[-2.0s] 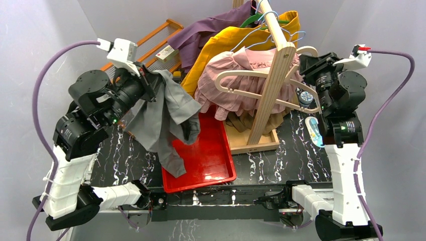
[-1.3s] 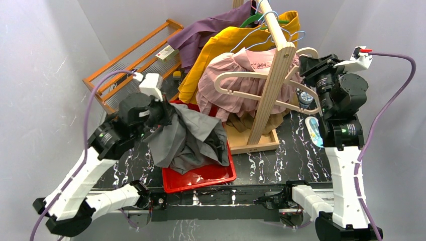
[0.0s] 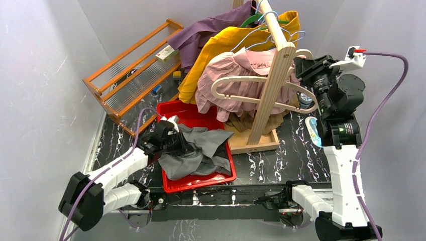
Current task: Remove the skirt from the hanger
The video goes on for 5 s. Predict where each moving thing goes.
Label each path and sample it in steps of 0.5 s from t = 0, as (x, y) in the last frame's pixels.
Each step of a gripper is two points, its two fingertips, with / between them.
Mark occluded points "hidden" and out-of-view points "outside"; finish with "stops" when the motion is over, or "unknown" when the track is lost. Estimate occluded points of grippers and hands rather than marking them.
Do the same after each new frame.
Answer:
wooden hanger: (268, 89) (269, 89) (269, 90) (270, 90) (268, 92) (274, 86) (272, 76) (267, 75) (266, 75) (267, 75) (270, 73)
robot's left gripper: (193, 150)/(193, 150) (186, 149)/(197, 147) (200, 129)/(214, 131) (207, 145)/(210, 145) (199, 164)/(201, 164) (191, 151)/(204, 154) (189, 144)/(204, 149) (190, 141)/(205, 147) (202, 120)/(214, 131) (227, 99)/(235, 107) (236, 95)/(237, 96)
robot's right gripper: (296, 57)/(301, 60) (299, 58)/(304, 60) (299, 58)/(305, 60) (300, 58)/(306, 60) (296, 61)/(301, 63) (301, 53)/(308, 54) (293, 32)/(301, 30) (284, 35)/(290, 31) (285, 35)/(292, 31) (285, 36)/(292, 32) (287, 38)/(294, 35)

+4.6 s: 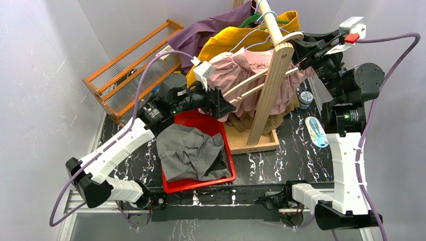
wooden hanger: (268, 75) (271, 72) (274, 70) (277, 69) (279, 76) (276, 75) (266, 76) stops
robot's left gripper: (225, 98)/(235, 107) (235, 94)/(236, 96) (242, 92)/(242, 92) (239, 99)/(239, 99) (238, 107)/(238, 107) (227, 104)/(236, 118) (205, 90)/(221, 103) (194, 62)/(216, 70) (218, 50)/(232, 58) (226, 51)/(234, 57) (233, 59)/(238, 63)
robot's right gripper: (285, 36)/(292, 32) (286, 38)/(293, 34) (291, 46)/(309, 45) (303, 56)/(326, 59) (318, 63)/(341, 75) (304, 69)/(326, 77) (307, 76)/(332, 79) (308, 75)/(333, 78) (305, 73)/(329, 76) stops

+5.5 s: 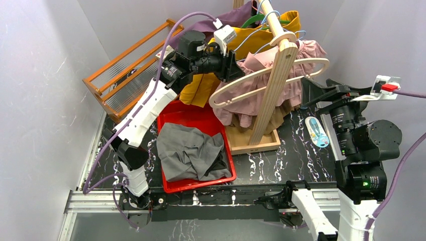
pink ruffled skirt: (265, 83) (270, 81) (272, 80) (256, 93) (247, 114) (241, 125) (240, 129) stops
blue wire hanger: (278, 46) (280, 44) (280, 44) (275, 57) (261, 85) (259, 93) (258, 100) (262, 105) (264, 106) stops
robot's left gripper: (242, 70)/(245, 74) (247, 81)/(248, 83) (249, 71)/(249, 71) (259, 72)/(259, 72) (240, 90)/(240, 90) (234, 105)/(234, 105) (234, 113)/(234, 113) (236, 119)/(236, 119) (236, 121)/(236, 121) (238, 123)/(238, 123) (233, 121)/(237, 125)
robot's right gripper: (303, 75)/(327, 77) (303, 76)/(327, 78) (304, 76)/(327, 79) (304, 76)/(327, 79) (297, 80)/(320, 84) (286, 103)/(304, 110) (274, 104)/(287, 111) (271, 94)/(282, 98) (270, 91)/(279, 94) (267, 88)/(274, 91) (272, 92)/(273, 92)

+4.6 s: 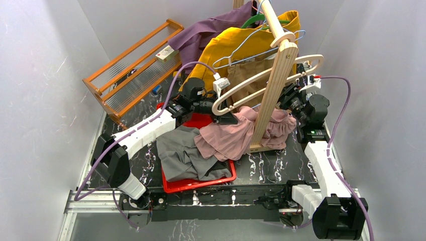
blue wire hanger: (265, 108) (266, 108) (266, 109) (267, 109) (266, 109) (267, 107) (268, 107) (268, 106) (267, 102) (266, 100) (265, 98)
robot's left gripper: (238, 123)/(238, 123) (234, 122)/(237, 124) (222, 124)/(227, 128) (214, 124)/(214, 124) (199, 122)/(199, 122) (192, 126)/(192, 126) (206, 127)/(206, 127) (228, 124)/(228, 124) (224, 122)/(224, 122) (211, 120)/(211, 120) (223, 127)/(223, 127)
robot's right gripper: (267, 88)/(275, 91) (271, 91)/(272, 92) (277, 92)/(277, 92) (281, 91)/(281, 92) (283, 94)/(283, 94) (294, 91)/(295, 92) (284, 86)/(284, 87) (283, 76)/(283, 76) (287, 76)/(287, 76) (293, 72)/(293, 72) (282, 70)/(282, 70)

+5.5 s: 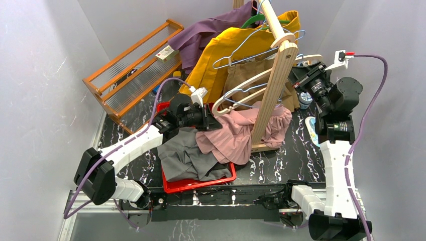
pink ruffled skirt: (243, 132) (239, 131) (211, 123) (199, 125) (196, 132) (194, 136) (193, 138) (192, 141) stops
blue wire hanger: (265, 97) (271, 96) (280, 95) (283, 95) (282, 96) (282, 96) (281, 97) (281, 97) (281, 97) (277, 102) (275, 104)
robot's left gripper: (222, 126)/(222, 126) (215, 126)/(215, 126) (181, 101)/(181, 101) (147, 75)/(147, 75) (177, 84)/(177, 84) (177, 108)/(177, 108) (164, 109)/(164, 109) (204, 139)/(204, 139) (198, 142)/(206, 141) (192, 123)/(206, 126) (224, 120)/(232, 131)
robot's right gripper: (282, 67)/(283, 67) (295, 70)/(295, 71) (314, 70)/(315, 71) (314, 72)/(315, 72) (313, 72)/(314, 72) (312, 73)/(313, 74) (310, 74)/(310, 74) (310, 74)/(311, 74) (311, 75)/(312, 75) (307, 78)/(308, 78) (299, 79)/(300, 79)

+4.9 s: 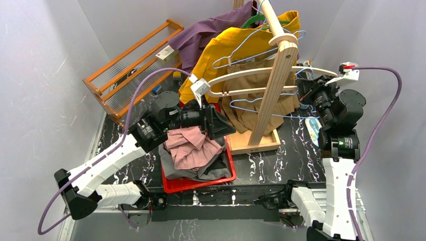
wooden hanger: (274, 77) (273, 77) (269, 77) (266, 78) (269, 78) (270, 77) (266, 77) (265, 75) (263, 73) (272, 78) (272, 77)
blue wire hanger: (276, 104) (275, 105) (275, 104) (275, 103) (274, 103) (272, 104) (273, 103) (272, 98) (271, 94) (277, 88) (282, 85)
robot's left gripper: (227, 118)/(235, 128) (225, 109)/(237, 117) (233, 114)/(238, 118) (229, 109)/(242, 120) (226, 106)/(241, 119) (218, 107)/(234, 120) (225, 108)/(237, 119) (235, 116)/(236, 117) (239, 113)/(239, 113) (244, 106)/(244, 106) (247, 101)/(247, 101)
robot's right gripper: (298, 79)/(298, 79) (291, 80)/(292, 80) (294, 77)/(295, 77) (292, 78)/(293, 78) (289, 79)/(290, 79) (288, 79)/(289, 79) (281, 77)/(281, 77) (281, 77)/(282, 77) (280, 78)/(289, 77) (287, 79)/(307, 80) (290, 79)/(310, 81)

